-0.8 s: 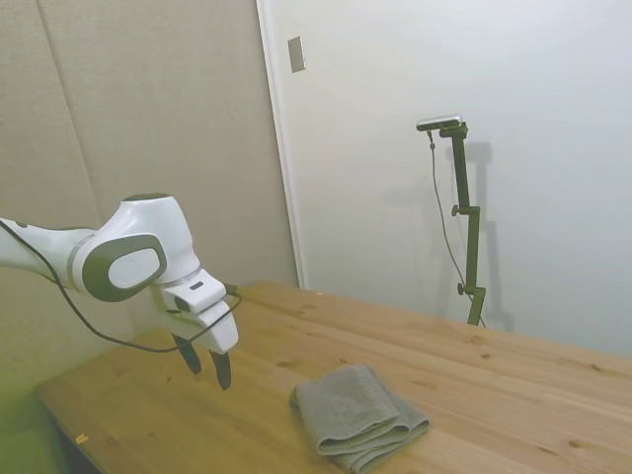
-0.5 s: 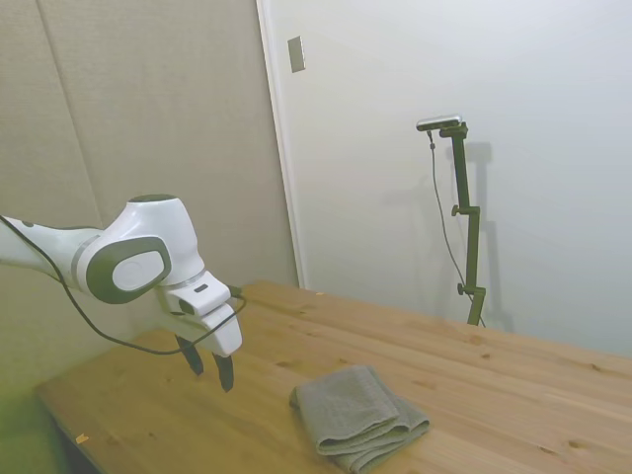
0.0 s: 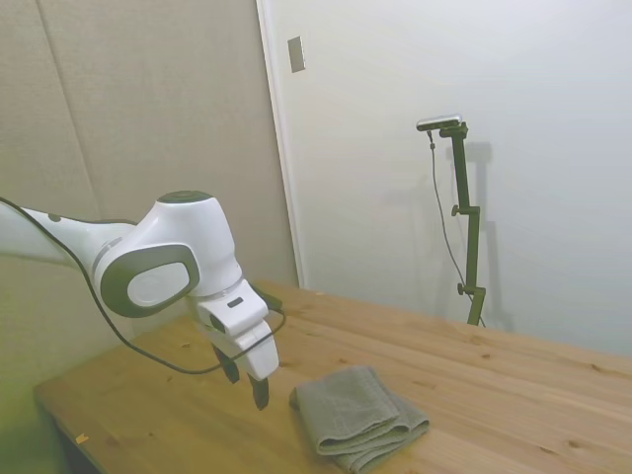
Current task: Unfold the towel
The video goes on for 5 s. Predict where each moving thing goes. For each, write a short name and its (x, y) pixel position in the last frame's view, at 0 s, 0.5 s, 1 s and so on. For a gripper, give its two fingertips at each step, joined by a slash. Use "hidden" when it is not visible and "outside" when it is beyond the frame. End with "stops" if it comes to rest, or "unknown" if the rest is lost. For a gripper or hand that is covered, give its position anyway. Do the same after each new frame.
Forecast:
gripper: (265, 404)/(239, 380) (310, 440)/(280, 406) (332, 460)/(299, 420) (344, 462)/(309, 420) (340, 459)/(305, 419) (333, 452)/(299, 415) (333, 452)/(299, 414) (330, 453)/(302, 421) (321, 444)/(311, 432) (320, 430)/(320, 430) (327, 396)/(327, 396)

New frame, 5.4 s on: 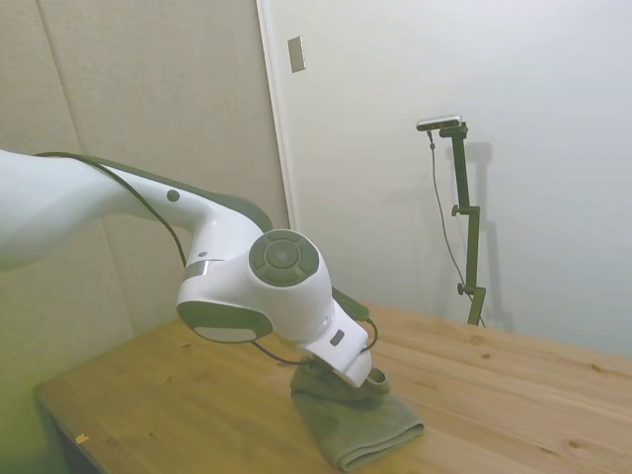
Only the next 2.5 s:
grey towel: (351, 410) (348, 402) (344, 394) (341, 388) (340, 391) (342, 395)
gripper: (320, 364)/(320, 364) (311, 334)/(311, 334) (307, 328)/(307, 328) (297, 328)/(297, 328) (297, 330)/(297, 330) (297, 325)/(285, 321)

